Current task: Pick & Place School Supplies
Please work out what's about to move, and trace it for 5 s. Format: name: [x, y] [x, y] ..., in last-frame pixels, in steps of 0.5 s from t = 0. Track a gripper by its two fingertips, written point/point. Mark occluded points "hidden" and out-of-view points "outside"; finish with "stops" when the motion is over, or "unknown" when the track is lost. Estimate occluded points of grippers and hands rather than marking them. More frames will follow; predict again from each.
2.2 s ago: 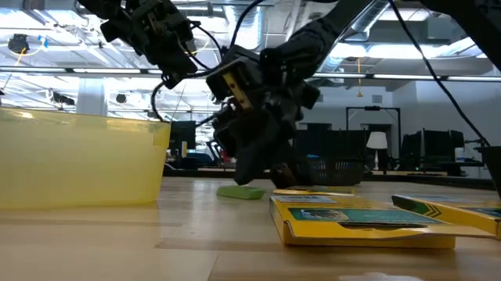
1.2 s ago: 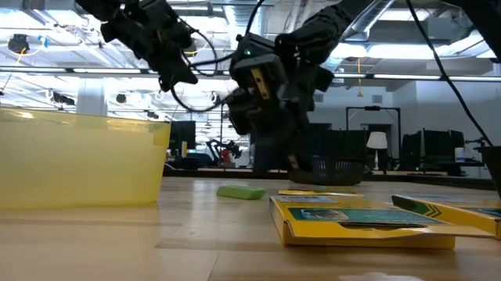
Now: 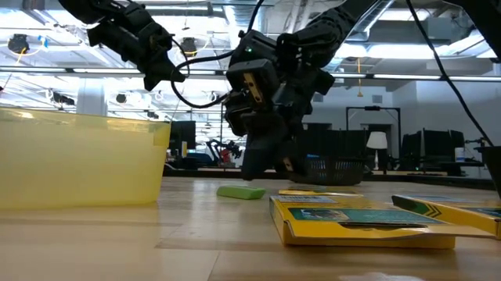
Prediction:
green eraser: [241, 192] [240, 192] [240, 191] [255, 191] [255, 192] [255, 192] [257, 192] stops
robot's right gripper: [247, 177]/[247, 177] [239, 189]/[239, 189] [246, 194]/[246, 194] [254, 198]/[254, 198] [245, 185]/[245, 185] [250, 168]/[250, 168] [250, 176]/[250, 176] [249, 183]/[249, 183] [253, 173]/[253, 173] [253, 175]/[253, 175] [251, 179]/[251, 179]

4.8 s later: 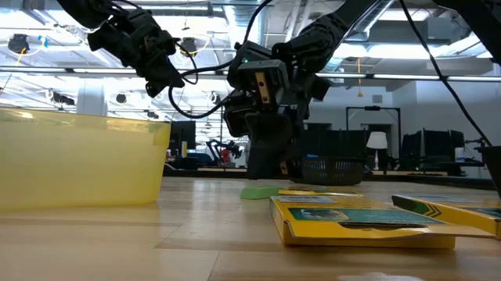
robot's right gripper: [252, 176]/[252, 176] [251, 180]/[251, 180] [259, 189]/[259, 189] [252, 189]/[252, 189] [250, 200]/[250, 200] [224, 166]/[224, 166] [247, 99]/[248, 110] [273, 124]/[263, 142] [279, 135]/[258, 141] [279, 168]/[260, 173] [267, 165]/[249, 170]

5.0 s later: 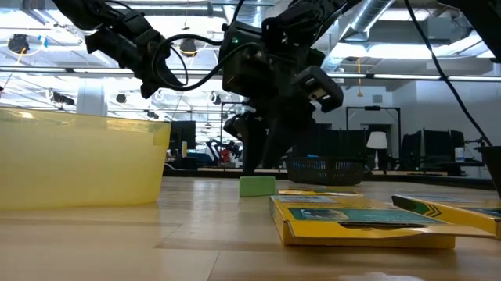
green eraser: [258, 187] [256, 186] [253, 182] [272, 151] [328, 73] hidden hidden hidden hidden hidden hidden
robot's left gripper: [182, 87]/[182, 87] [182, 87]/[182, 87] [183, 87]/[183, 87] [183, 86]/[183, 86] [184, 85]/[184, 85] [185, 84]/[185, 84] [186, 83]/[186, 83] [186, 82]/[186, 82] [186, 82]/[186, 82] [187, 82]/[187, 82] [189, 79]/[190, 76]
robot's right gripper: [267, 165]/[249, 170] [268, 186]/[251, 191] [252, 187]/[249, 188] [254, 152]/[252, 154] [320, 65]/[319, 69] [485, 53]/[483, 57] outside outside outside outside outside

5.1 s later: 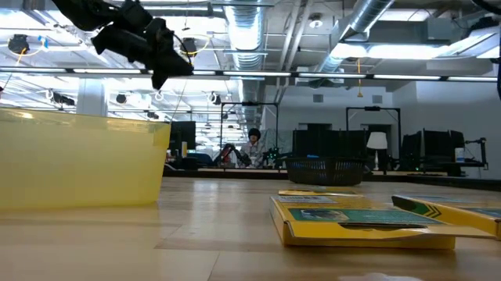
robot's left gripper: [193, 73]/[193, 69] [199, 54]/[199, 49] outside outside outside outside [189, 69]/[183, 65] [206, 106]/[200, 104] [248, 112]/[243, 113] [262, 149]/[254, 152] [275, 157]/[254, 168]

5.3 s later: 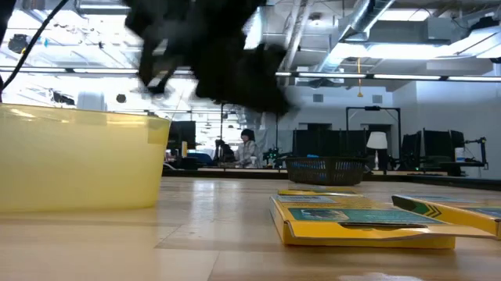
yellow crayon box with open flap: [362, 222] [362, 222] [362, 222] [362, 222] [362, 222] [362, 222] [362, 222] [362, 222] [362, 222] [347, 221] [322, 221]
yellow crayon box: [457, 213] [457, 213] [457, 213] [457, 213] [457, 213] [457, 213] [456, 213] [453, 212] [452, 212] [431, 210] [356, 200]
yellow crayon box: [319, 193] [319, 193] [319, 193] [318, 193] [317, 193] [317, 193] [317, 193] [317, 193] [317, 193] [316, 193] [285, 190]
robot's left gripper: [296, 116]/[280, 122] [332, 125]/[326, 127] [341, 166]/[334, 173] [324, 173]/[313, 181] [305, 56]/[304, 54] [263, 55]/[263, 52] [255, 57]/[254, 53] [256, 57]/[254, 53] [256, 51]/[253, 47] [253, 57]/[250, 53] [248, 63]/[245, 58]
robot's right gripper: outside outside outside outside outside outside/[497, 46] outside outside outside outside [341, 201]/[350, 204]

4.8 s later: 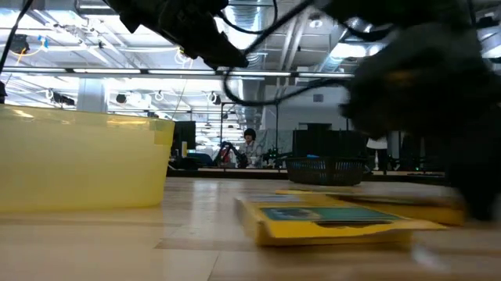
yellow plastic bin: [83, 159] [83, 159] [83, 159] [83, 159] [81, 156] [86, 157] [91, 158] [95, 159] stops
yellow crayon box with open flap: [326, 221] [317, 220] stops
yellow crayon box: [399, 207] [292, 191] [271, 187] [271, 187] [271, 187] [271, 187] [271, 187] [271, 187] [271, 187] [273, 188] [276, 188]
yellow crayon box: [315, 193] [240, 186] [225, 185] stops
robot's left gripper: [248, 64]/[245, 59] [248, 64]/[244, 60] [213, 116]/[206, 115] [207, 132]/[197, 131] [213, 171]/[198, 176] [204, 179]/[188, 184] [233, 154]/[220, 159] [259, 160]/[247, 164] [278, 143]/[273, 144] [270, 180]/[266, 183] [246, 191]/[238, 198]
robot's right gripper: [454, 221]/[464, 223] [298, 191]/[307, 195] [291, 166]/[298, 169] [313, 41]/[318, 45] [339, 5]/[342, 10] [338, 6]/[341, 11] [337, 4]/[340, 9] outside outside outside outside

